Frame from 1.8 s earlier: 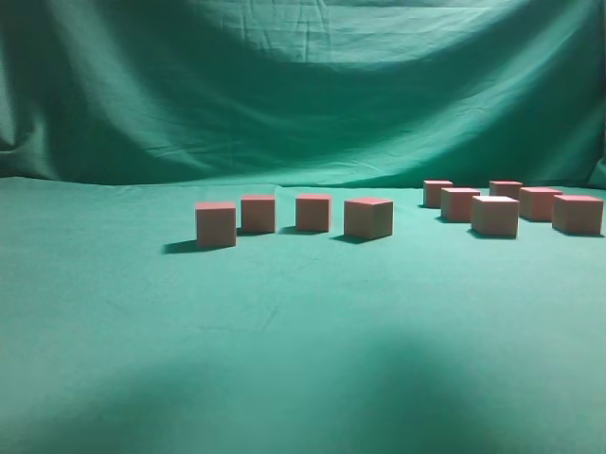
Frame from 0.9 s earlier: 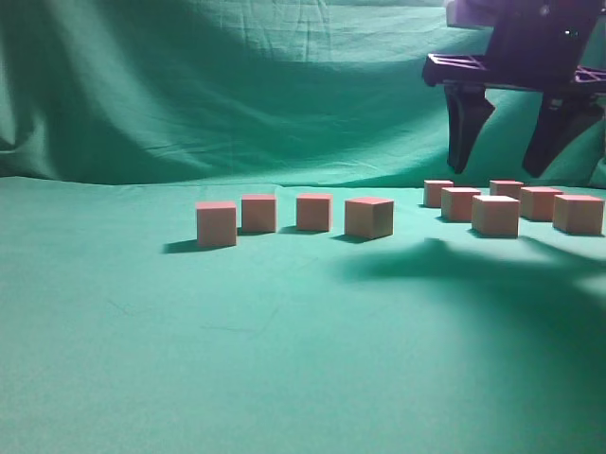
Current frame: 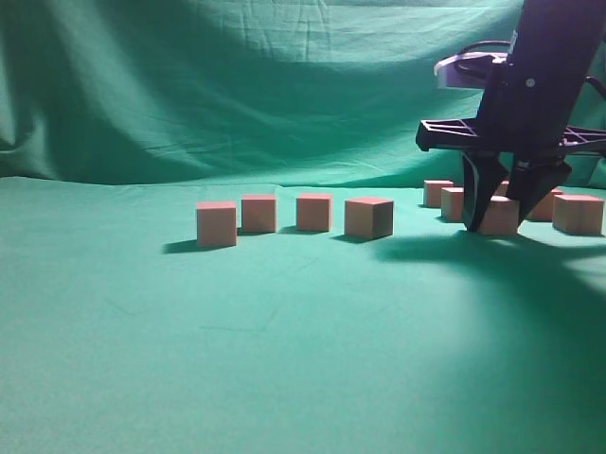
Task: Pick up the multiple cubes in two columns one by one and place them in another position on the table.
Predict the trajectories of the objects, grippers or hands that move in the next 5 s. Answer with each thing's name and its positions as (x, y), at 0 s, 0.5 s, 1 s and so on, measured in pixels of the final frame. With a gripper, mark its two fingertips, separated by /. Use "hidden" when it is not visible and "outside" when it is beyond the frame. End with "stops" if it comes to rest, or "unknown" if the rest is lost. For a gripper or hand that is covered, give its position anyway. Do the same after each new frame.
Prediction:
pink cube: (494, 216) (404, 117) (312, 65) (218, 159) (237, 223) (240, 235) stops
black robot gripper: (472, 230)/(517, 224) (375, 130)/(430, 126) (278, 77)/(341, 75) (181, 175)/(241, 169) (208, 241)/(262, 227) (211, 254)/(265, 241) (215, 227)/(285, 217) (232, 129)/(319, 124) (348, 70)/(406, 73) (585, 139)/(598, 141) (533, 179)/(604, 183)

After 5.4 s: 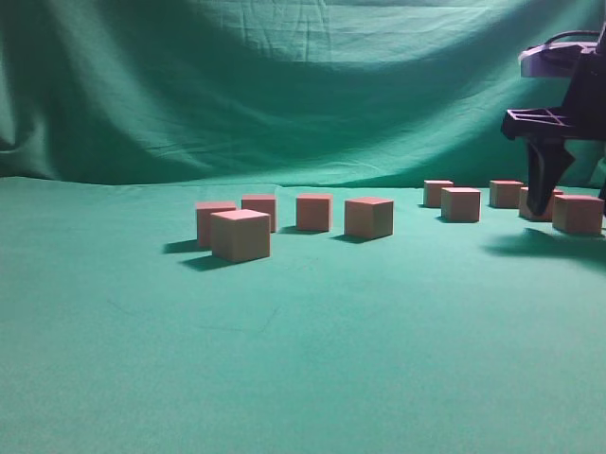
pink cube: (578, 215) (580, 151) (503, 74) (322, 136) (305, 184) (307, 225) (300, 238) (291, 238) (294, 241) stops
black robot gripper: (537, 214)/(604, 214) (551, 158)/(604, 158) (471, 86)/(528, 71) (291, 152)/(341, 130) (279, 201)/(322, 180) (282, 245)/(321, 220) (275, 257)/(315, 232) (266, 245)/(309, 222) (273, 191)/(322, 171) (280, 137)/(335, 121) (329, 138)/(389, 128)

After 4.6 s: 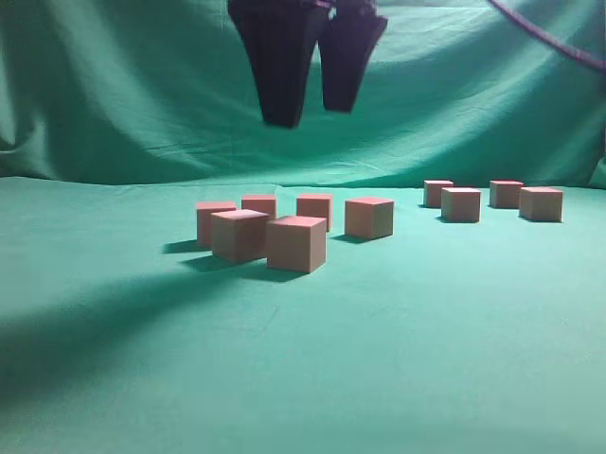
pink cube: (460, 204) (460, 204) (460, 204) (460, 204) (484, 135) (514, 49) (477, 57) (387, 139) (364, 193) (358, 237) (357, 254)
black robot gripper: (281, 126)/(338, 111) (341, 141)/(401, 132) (401, 155)/(465, 154) (424, 190)/(490, 189) (452, 137)/(514, 135) (484, 60)/(541, 57) (442, 73)/(503, 71) (342, 157)/(414, 157) (320, 211)/(390, 205) (320, 256)/(386, 243) (323, 275)/(389, 263)

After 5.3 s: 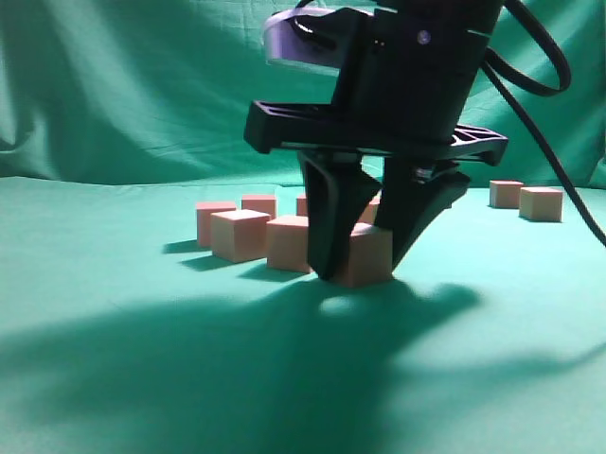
pink cube: (541, 203) (541, 203) (541, 203) (541, 203) (541, 203) (541, 203) (526, 139) (502, 39) (421, 10) (355, 47) (340, 138)
black robot gripper: (324, 277)/(391, 268) (312, 232)/(423, 218) (358, 105)/(465, 89) (441, 56)/(534, 42) (544, 137)/(604, 137) (512, 186)/(578, 184) (492, 140)/(552, 133) (479, 41)/(526, 29) (389, 9)/(450, 5) (307, 43)/(372, 56) (291, 133)/(354, 157)

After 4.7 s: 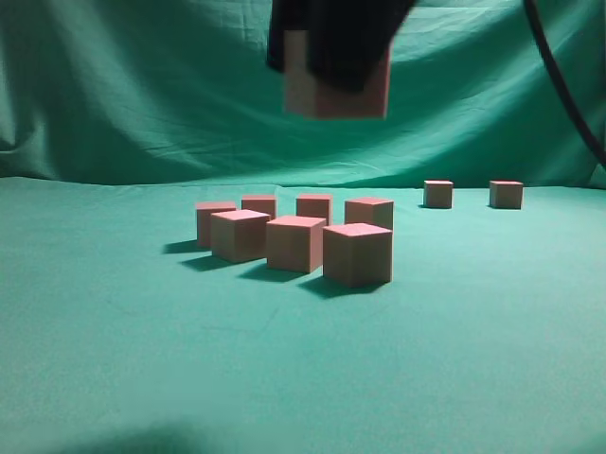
pink cube: (336, 73) (342, 175) (348, 248) (343, 270) (337, 272) (337, 277) stops
black robot gripper: (282, 69)/(346, 89) (297, 170)/(359, 195) (305, 245)/(368, 275) (299, 269)/(359, 300) (280, 237)/(341, 275) (261, 191)/(328, 241) outside (423, 55)/(490, 62) (401, 125)/(462, 130) (399, 177)/(456, 181) (416, 194)/(453, 194)

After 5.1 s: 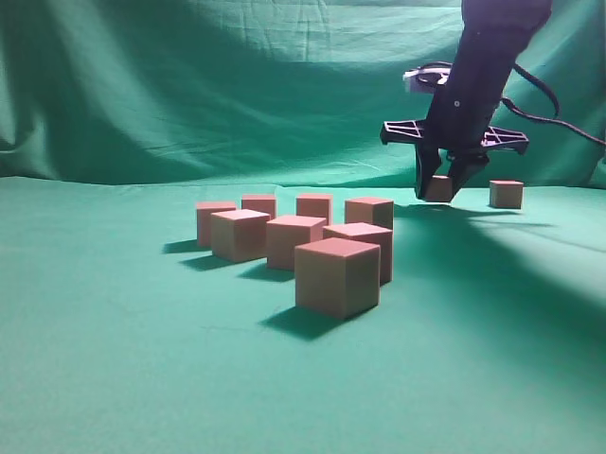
pink cube: (437, 189) (425, 35) hidden hidden hidden (209, 249) (214, 260) (223, 259) (230, 270) (232, 288) (232, 288)
black robot gripper: (420, 198)/(452, 196) (406, 46)/(443, 40) outside outside outside (187, 283)/(226, 248) (193, 295)/(231, 259) (201, 294)/(240, 258) (191, 302)/(244, 260) (133, 227)/(220, 203) outside

